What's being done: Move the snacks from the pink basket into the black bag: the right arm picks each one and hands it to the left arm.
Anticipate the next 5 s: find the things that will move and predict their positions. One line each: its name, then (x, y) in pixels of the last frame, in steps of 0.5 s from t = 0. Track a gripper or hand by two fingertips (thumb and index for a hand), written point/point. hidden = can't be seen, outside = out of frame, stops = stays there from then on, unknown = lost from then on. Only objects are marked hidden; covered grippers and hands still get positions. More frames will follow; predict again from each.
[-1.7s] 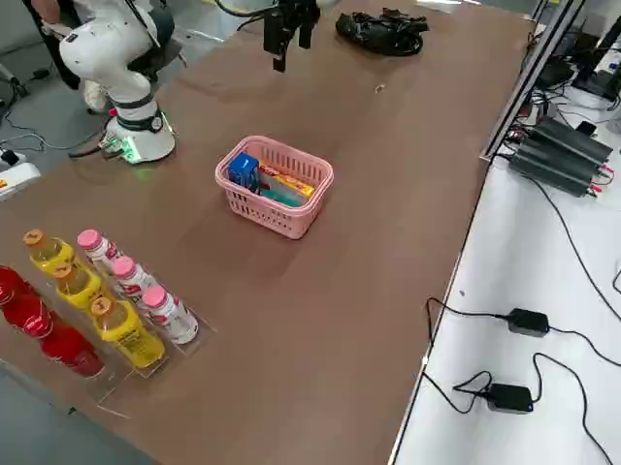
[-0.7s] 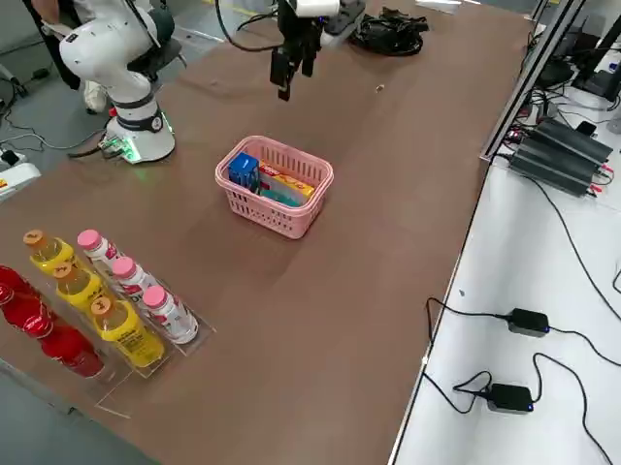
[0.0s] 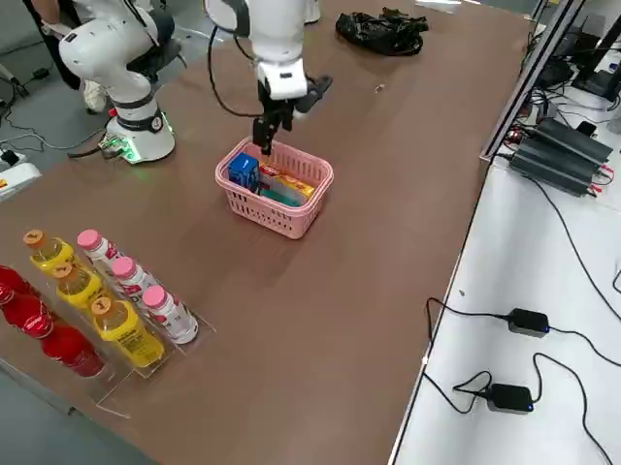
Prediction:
blue snack box: (244, 180) (244, 180) (244, 180) (244, 180) (244, 180) (245, 180) (246, 180) (247, 180) (247, 180) (248, 170) (249, 157)
robot's right gripper: (267, 153)/(286, 131) (252, 171)/(270, 148) (244, 177)/(262, 155) (240, 170)/(257, 148) (236, 174)/(253, 152) (235, 177)/(251, 156) (237, 178)/(251, 157) (241, 177)/(250, 163) (243, 175)/(249, 165) (241, 168)/(247, 157) (247, 144)/(253, 133)

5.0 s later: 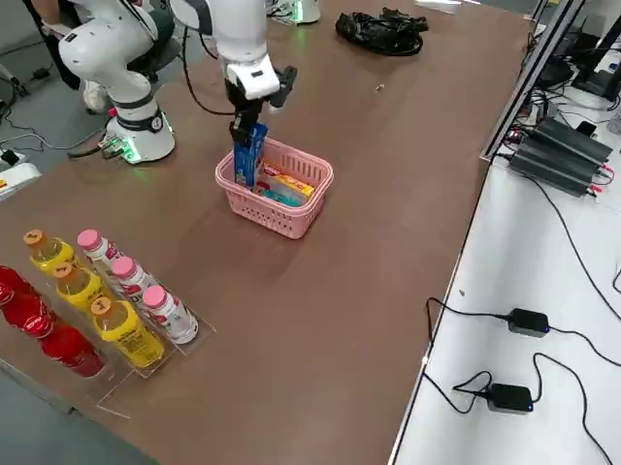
blue snack box: (249, 157) (270, 126) (291, 95) (304, 77) hidden hidden hidden hidden hidden hidden hidden
robot's right gripper: (247, 144)/(253, 133) (260, 111)/(265, 99) (278, 86)/(283, 71) (314, 62)/(319, 45) (352, 47)/(357, 30) (386, 14)/outside outside outside stops

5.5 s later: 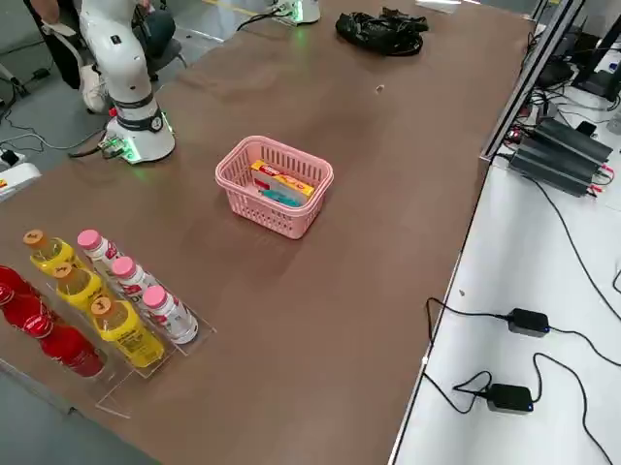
blue snack box: hidden hidden hidden hidden (411, 5) (403, 11) (390, 21) hidden hidden (392, 28) (392, 28)
robot's left gripper: outside outside outside outside outside (403, 18)/(397, 10) (404, 20)/(397, 12) (419, 9)/outside outside outside outside
robot's right gripper: outside outside outside outside (408, 1)/outside (415, 28)/outside (419, 42)/(422, 11) (393, 64)/(391, 34) (348, 78)/(349, 52) (295, 117)/(302, 92) (277, 141)/(286, 116)

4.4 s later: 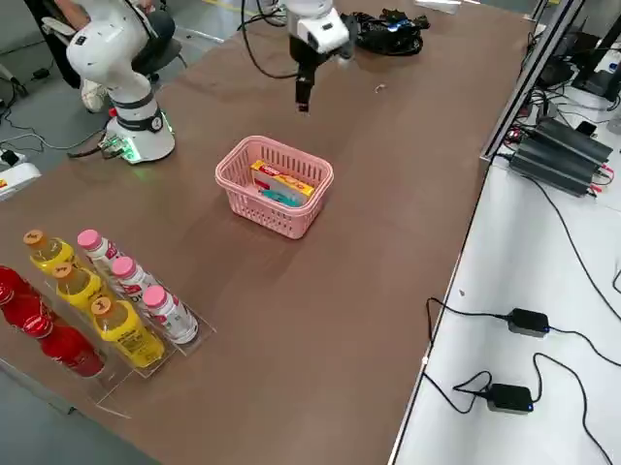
robot's right gripper: (305, 109)/(310, 84) (277, 137)/(287, 112) (275, 154)/(285, 130) (272, 169)/(283, 147) (269, 180)/(281, 158) (269, 189)/(282, 168) (272, 193)/(284, 173) (274, 193)/(283, 176) (275, 192)/(283, 178) (275, 195)/(283, 182) (278, 193)/(282, 185)

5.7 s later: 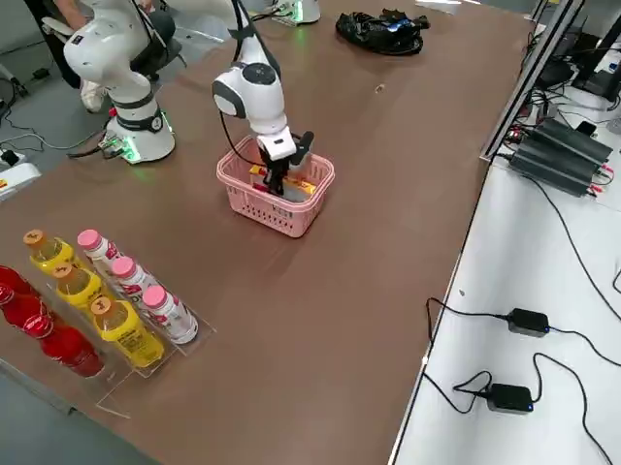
yellow snack box: (281, 187) (285, 180) (283, 177) (280, 176) (275, 177) (272, 175) (272, 168) (276, 155) (287, 136) (322, 95) (355, 56)
robot's right gripper: (281, 192)/(284, 186) (283, 184)/(286, 177) (281, 180)/(284, 172) (279, 178)/(281, 172) (272, 179)/(274, 172) (267, 177)/(270, 170) (270, 174)/(272, 167) (274, 162)/(276, 155) (281, 143)/(283, 136) (318, 103)/(318, 95) (355, 60)/(353, 53)

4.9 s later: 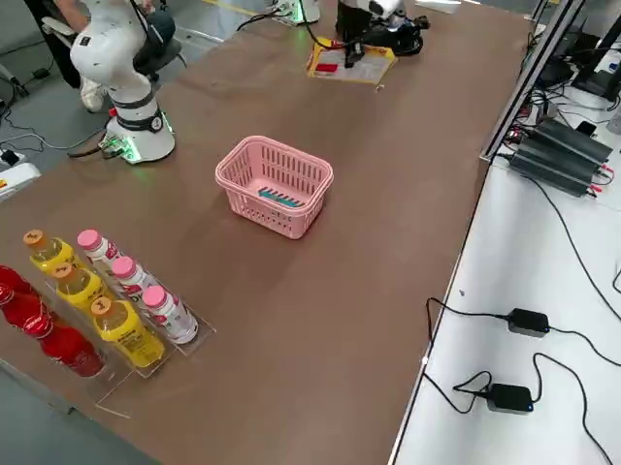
yellow snack box: (350, 62) (372, 30) (364, 10) hidden hidden hidden hidden hidden hidden hidden hidden
human hand: outside outside outside outside outside (79, 21)/(72, 27) (82, 32)/(76, 38) (88, 49)/(82, 56) (94, 66)/(88, 74) stops
robot's right gripper: (349, 65)/(347, 58) (374, 33)/(371, 28) outside outside outside outside outside outside outside outside outside

